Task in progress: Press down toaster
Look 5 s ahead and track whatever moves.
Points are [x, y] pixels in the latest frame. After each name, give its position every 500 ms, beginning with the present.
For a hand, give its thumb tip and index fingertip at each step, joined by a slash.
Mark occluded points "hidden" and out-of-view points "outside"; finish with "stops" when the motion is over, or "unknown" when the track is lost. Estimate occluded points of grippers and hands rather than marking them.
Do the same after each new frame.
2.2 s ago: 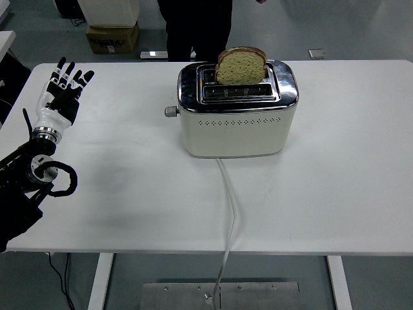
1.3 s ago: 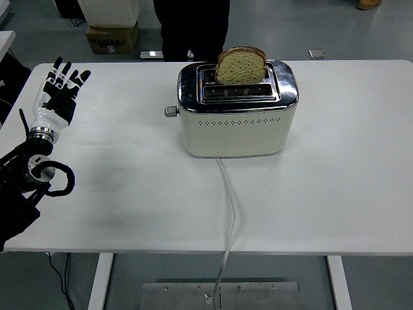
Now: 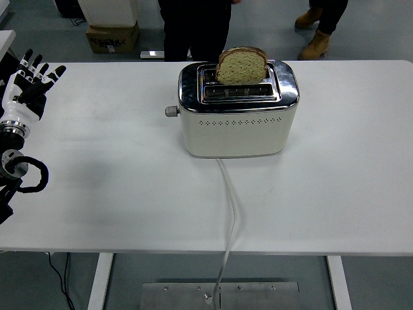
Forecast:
black and white robot hand: [65, 67]/[47, 64] [68, 70]/[50, 64] [76, 73]/[57, 65] [92, 88]/[74, 69] [111, 120]/[104, 81] [124, 144]/[132, 93] [133, 152]/[148, 99] [136, 157]/[152, 104] [139, 163]/[156, 112] [142, 162]/[160, 110] [148, 163]/[165, 112]

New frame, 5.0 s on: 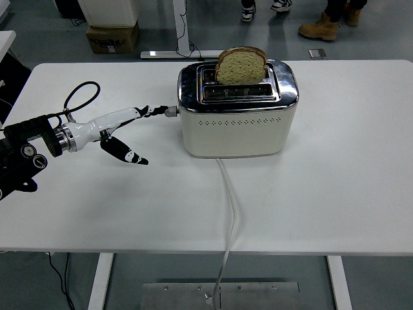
slice of bread: [241, 68] [241, 70] [241, 75] [241, 80] [241, 82] [241, 68] stops
gray toaster lever: [171, 112] [171, 113] [172, 116] [173, 120] [174, 122] [171, 112] stops
black and white robot hand: [148, 163]/[165, 112] [149, 165]/[166, 114] [150, 167]/[167, 117] [152, 172]/[167, 124] [150, 175]/[165, 127] [151, 178]/[166, 129] [142, 165]/[150, 120] [106, 113]/[95, 82] [68, 74]/[53, 61] [34, 54]/[19, 49] [31, 55]/[14, 52]

